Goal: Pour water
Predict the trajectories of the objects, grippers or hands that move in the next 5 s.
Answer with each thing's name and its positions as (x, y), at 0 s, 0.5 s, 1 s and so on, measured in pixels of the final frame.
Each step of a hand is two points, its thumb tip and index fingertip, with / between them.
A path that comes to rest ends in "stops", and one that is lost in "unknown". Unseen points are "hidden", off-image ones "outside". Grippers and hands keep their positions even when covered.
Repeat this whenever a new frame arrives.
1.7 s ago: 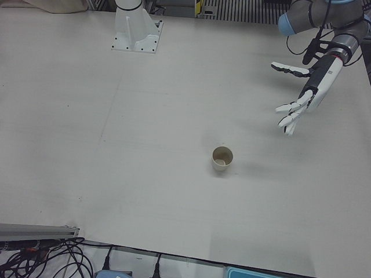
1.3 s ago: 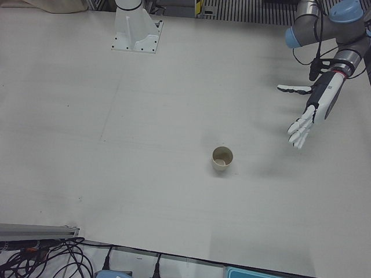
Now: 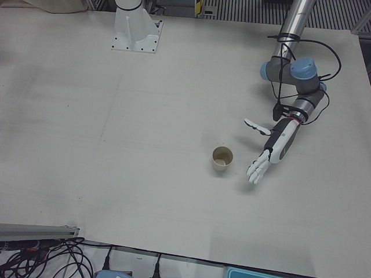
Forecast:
beige cup: (222, 158) (222, 158) (222, 158) (222, 158) (222, 158) (222, 158) (223, 157) (225, 155) (224, 154) (222, 153) (217, 149)
right robot hand: (245, 120)/(247, 173) (240, 121)/(240, 177) (235, 124)/(236, 180) (230, 129)/(234, 184) (225, 132)/(226, 182) (221, 136)/(217, 180) (218, 139)/(212, 175) (219, 143)/(214, 163) (219, 144)/(214, 162) (218, 143)/(211, 160) (214, 139)/(206, 156)

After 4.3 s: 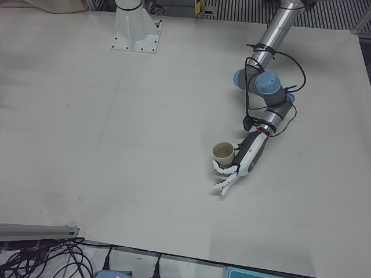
beige cup: (224, 154) (219, 150) (214, 147) (211, 145) (213, 144) (214, 144) (215, 143) (210, 141) (183, 134) (142, 124) (112, 116)
right robot hand: (220, 144)/(213, 162) (215, 140)/(208, 158) (211, 136)/(203, 154) (209, 134)/(200, 152) (210, 134)/(201, 151) (212, 134)/(202, 151) (213, 133)/(203, 150) (208, 130)/(198, 147) (182, 124)/(172, 140) (142, 115)/(131, 130) (112, 108)/(101, 122)

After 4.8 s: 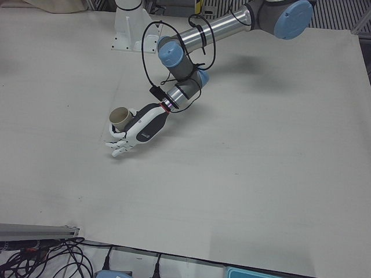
beige cup: (121, 119) (103, 112) (84, 106) (83, 104) (105, 107) (134, 112) (173, 123) (206, 133) (217, 141) (227, 147) (234, 149)
right robot hand: (121, 111)/(111, 125) (103, 105)/(92, 119) (84, 99)/(73, 114) (84, 96)/(72, 111) (106, 98)/(94, 113) (134, 103)/(122, 118) (173, 113)/(161, 129) (204, 122)/(193, 139) (216, 130)/(206, 146) (226, 135)/(216, 152) (233, 138)/(223, 156)

